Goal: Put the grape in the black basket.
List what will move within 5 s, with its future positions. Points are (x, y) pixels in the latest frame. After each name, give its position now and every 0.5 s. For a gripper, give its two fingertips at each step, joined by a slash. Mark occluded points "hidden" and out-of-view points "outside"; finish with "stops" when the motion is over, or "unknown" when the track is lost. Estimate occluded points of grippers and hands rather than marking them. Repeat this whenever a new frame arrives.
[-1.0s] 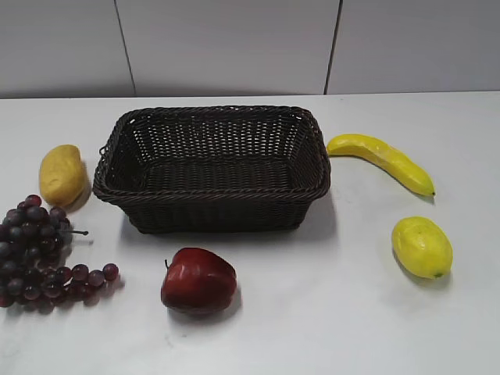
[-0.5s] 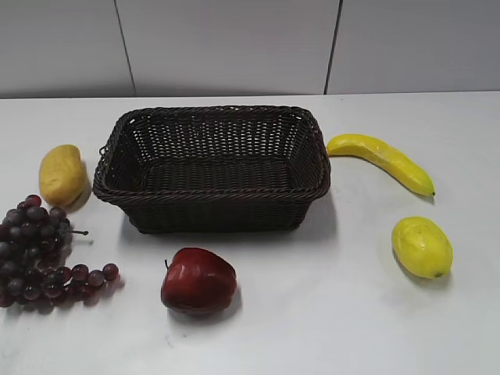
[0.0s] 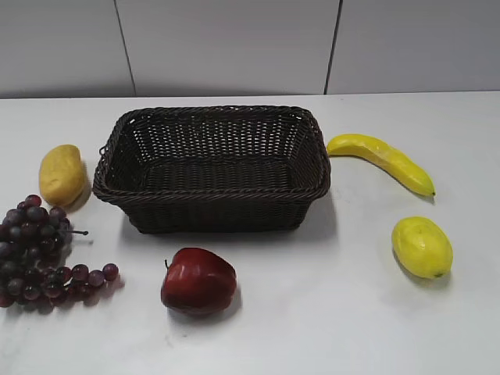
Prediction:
bunch of dark purple grapes: (44, 258) (44, 258) (44, 258) (44, 258) (45, 261) (45, 268) (40, 238) (38, 56) (113, 18) (155, 77) (192, 143)
robot's left gripper: outside outside outside outside/(17, 244) (9, 250)/(52, 259) (16, 258)/(39, 263) outside/(4, 219) outside outside (188, 79)/(195, 79) (196, 136)/(215, 135)

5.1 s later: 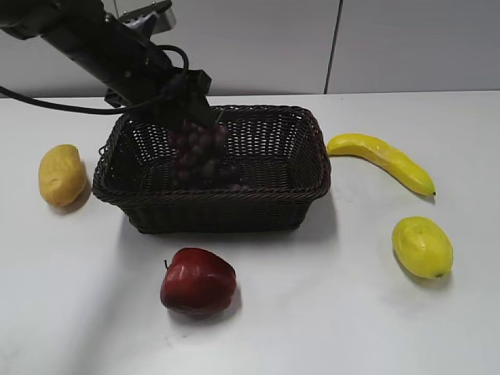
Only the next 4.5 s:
robot's left gripper: (189, 135)/(222, 133) (144, 45)/(184, 48) outside/(41, 12) outside outside outside stops

